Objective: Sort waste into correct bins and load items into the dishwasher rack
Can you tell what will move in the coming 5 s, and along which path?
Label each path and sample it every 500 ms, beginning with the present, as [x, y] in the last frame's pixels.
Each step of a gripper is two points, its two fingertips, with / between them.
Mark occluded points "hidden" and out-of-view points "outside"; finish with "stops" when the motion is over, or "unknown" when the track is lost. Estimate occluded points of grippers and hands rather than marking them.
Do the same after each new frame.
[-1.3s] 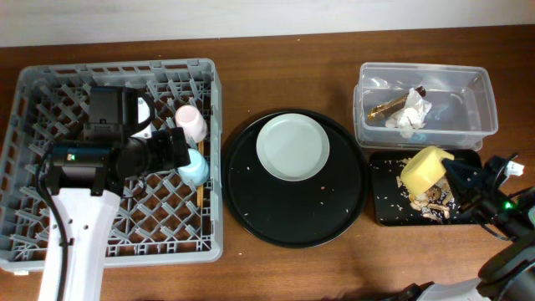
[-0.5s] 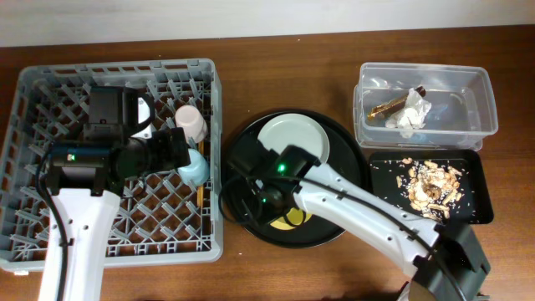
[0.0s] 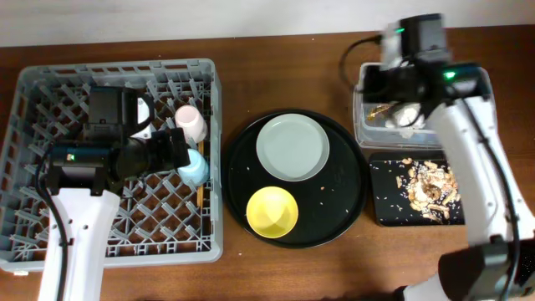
yellow bowl: [272, 212] [272, 212] [272, 212] [272, 212] [272, 212] [272, 212] [272, 212] [275, 214] [283, 210] stops
light grey plate: [293, 147] [293, 147] [293, 147] [293, 147] [293, 147] [293, 147] [293, 147] [280, 149] [257, 125] [189, 97] [145, 83]
gold and brown wrapper: [395, 103] [395, 106] [395, 109] [395, 112] stops
robot's left gripper: [139, 158]/[185, 148] [138, 158]/[185, 147] [138, 158]/[185, 147] [138, 158]/[185, 147] [138, 158]/[185, 147] [200, 129]/[221, 127] [300, 160]/[322, 167] [315, 165]/[319, 167] [300, 146]/[300, 146] [154, 97]/[154, 97] [138, 88]/[138, 88]
robot's right gripper: [362, 88]/[362, 88] [384, 118]/[386, 118] [393, 117]/[395, 117] [394, 136]/[396, 136] [343, 95]/[381, 99] stops

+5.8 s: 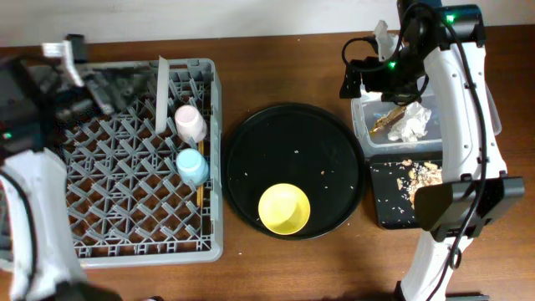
yellow bowl: [284, 209] [284, 209] [257, 188] [203, 159] [178, 173] [167, 192] [160, 201] stops
robot's left gripper: [131, 72]/[146, 70] [291, 213]/[311, 224] [300, 221]/[300, 222] [192, 169]/[192, 169] [170, 167]/[170, 167] [128, 190]/[128, 180] [128, 164]/[171, 158] [143, 164]/[185, 158] [143, 164]/[185, 158] [143, 164]/[185, 158] [124, 188]/[174, 186]
robot's right gripper: [341, 95]/[379, 98] [341, 95]/[379, 99] [341, 95]/[379, 99] [341, 95]/[379, 99] [341, 95]/[379, 99] [341, 95]/[379, 99] [341, 95]/[379, 99] [359, 137]/[411, 114] [374, 186]/[430, 165] [365, 185]/[408, 176] [365, 185]/[408, 176]

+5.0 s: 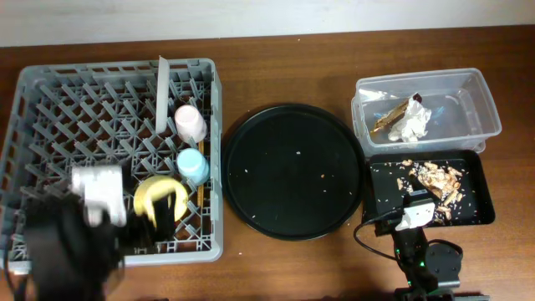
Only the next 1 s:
robot's left gripper: [124, 188]/[174, 186] [152, 180]/[199, 192] [138, 192]/[184, 191]

